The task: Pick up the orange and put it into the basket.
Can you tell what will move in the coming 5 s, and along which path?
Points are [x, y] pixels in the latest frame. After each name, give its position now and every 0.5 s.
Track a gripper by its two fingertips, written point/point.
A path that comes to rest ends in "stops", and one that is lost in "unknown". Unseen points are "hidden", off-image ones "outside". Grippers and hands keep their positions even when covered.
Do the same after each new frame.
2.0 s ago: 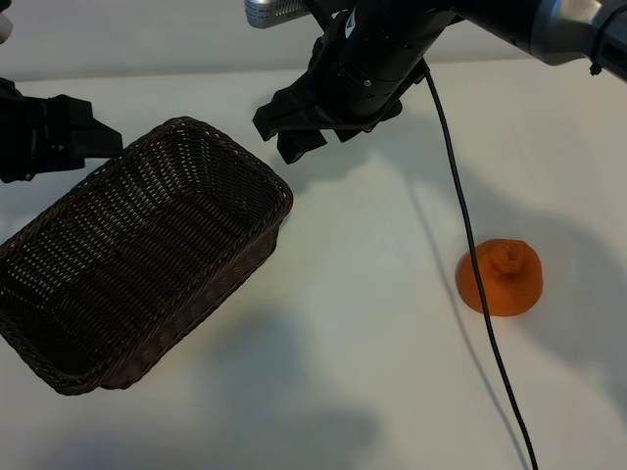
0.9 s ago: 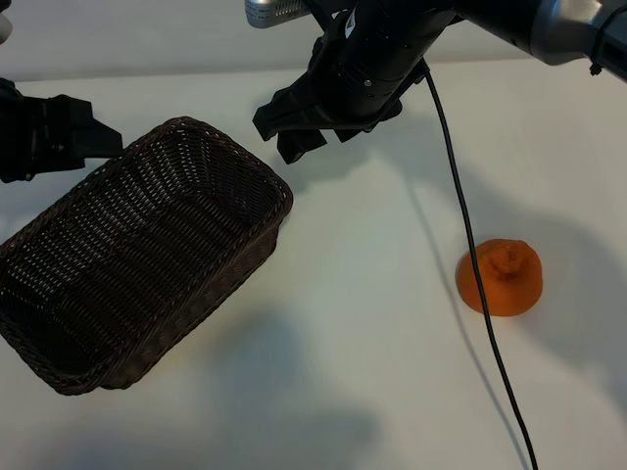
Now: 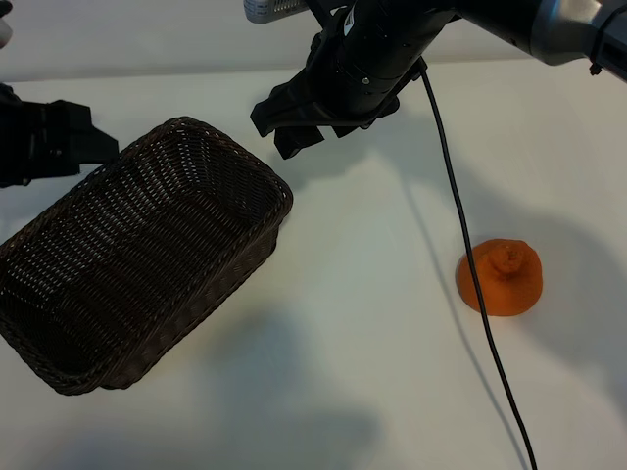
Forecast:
dark brown wicker basket: [140, 255] [140, 255] [140, 255] [140, 255] [140, 255] [140, 255] [142, 257] [161, 263] [208, 283] [216, 291] [221, 286]
robot's left gripper: [81, 164]/[117, 153] [2, 230]/[48, 212] outside outside outside/[26, 320] [0, 352]/[41, 320] [17, 334]/[30, 324] [32, 326]/[44, 316] [78, 312]/[89, 306] [82, 301]/[93, 296] [85, 287]/[96, 282]
robot's right gripper: [283, 149]/[329, 131] [285, 151]/[331, 134] [293, 156]/[338, 137] [295, 160]/[340, 140] [298, 163]/[342, 143] [299, 165]/[344, 145] [300, 168]/[345, 148] [300, 169]/[345, 149] [304, 175]/[348, 154] stops

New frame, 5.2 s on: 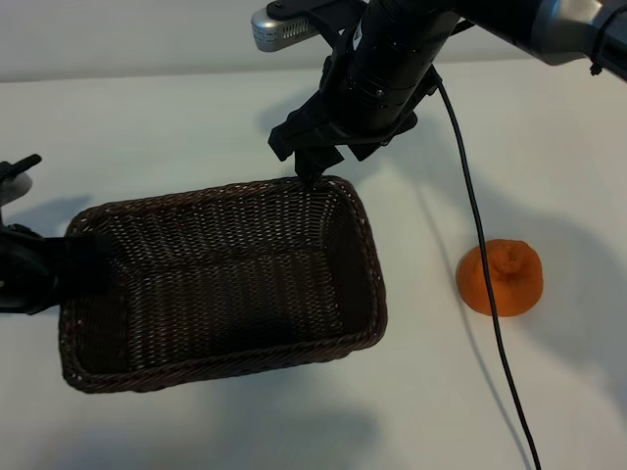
dark brown wicker basket: [222, 284] [237, 234] [245, 218] [255, 221] [265, 224] [269, 225] stops
robot's left gripper: [92, 291]/[103, 287] [116, 241]/[126, 237] [129, 224]/[139, 220] [158, 220]/[168, 217] [156, 219]/[166, 216] [146, 227]/[184, 212] [119, 215]/[160, 203] [90, 159]/[134, 148] [108, 148]/[149, 135] [110, 144]/[151, 132] [110, 144]/[151, 132]
robot's right gripper: [304, 176]/[349, 156] [304, 176]/[349, 156] [304, 176]/[349, 156] [301, 177]/[346, 157] [301, 177]/[346, 157] [301, 177]/[346, 157] [301, 177]/[346, 157] [301, 177]/[345, 157] [300, 176]/[345, 156] [292, 169]/[337, 150] [394, 124]/[439, 106]

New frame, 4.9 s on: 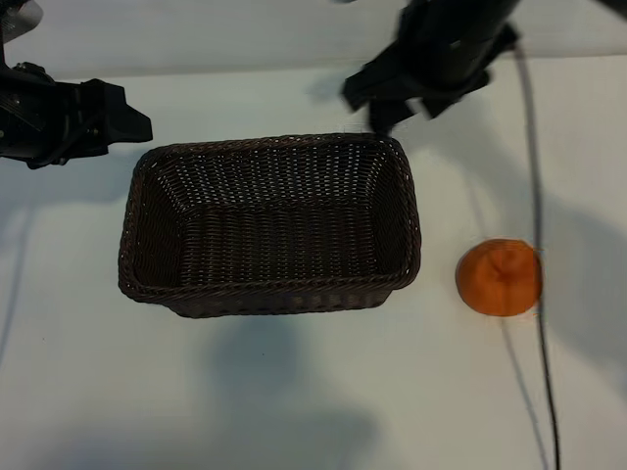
orange: [500, 278] [500, 278] [500, 278] [500, 278] [500, 278] [500, 279] [501, 280] [504, 269] [509, 241] [514, 213] [446, 206]
robot's left gripper: [110, 144]/[151, 132] [110, 144]/[151, 132] [110, 143]/[151, 131] [110, 143]/[151, 131] [111, 145]/[151, 133] [111, 145]/[152, 133] [112, 145]/[151, 133] [112, 145]/[151, 134] [113, 143]/[152, 132] [91, 110]/[130, 100] [85, 134]/[124, 126]
robot's right gripper: [371, 134]/[416, 116] [435, 91]/[484, 71] [475, 188]/[522, 168] [480, 227]/[525, 209] [477, 248]/[520, 230] [476, 261]/[520, 244] [484, 268]/[511, 258] [496, 266]/[503, 263] [503, 237]/[511, 234] [514, 185]/[522, 182] [467, 169]/[474, 166]

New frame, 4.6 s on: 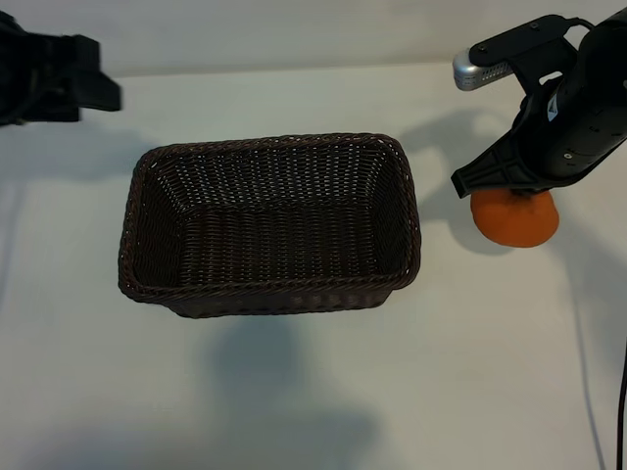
orange: [514, 210] [437, 206] [373, 211] [328, 230] [285, 248] [278, 251] stops
robot's left gripper: [78, 110]/[118, 100] [91, 131]/[129, 123] [135, 130]/[171, 126] [135, 129]/[172, 124] [135, 128]/[172, 124] [131, 135]/[168, 132] [122, 137]/[160, 136] [122, 136]/[160, 135] [124, 136]/[161, 134] [127, 134]/[164, 132] [130, 130]/[168, 127]
robot's right gripper: [514, 185]/[522, 182] [453, 166]/[461, 164] [345, 192]/[351, 188] [274, 205]/[280, 200] [272, 239]/[277, 234] [255, 253]/[293, 221] [279, 212]/[322, 180] [325, 183]/[372, 156] [334, 166]/[381, 139] [335, 162]/[384, 138] [337, 160]/[387, 137]

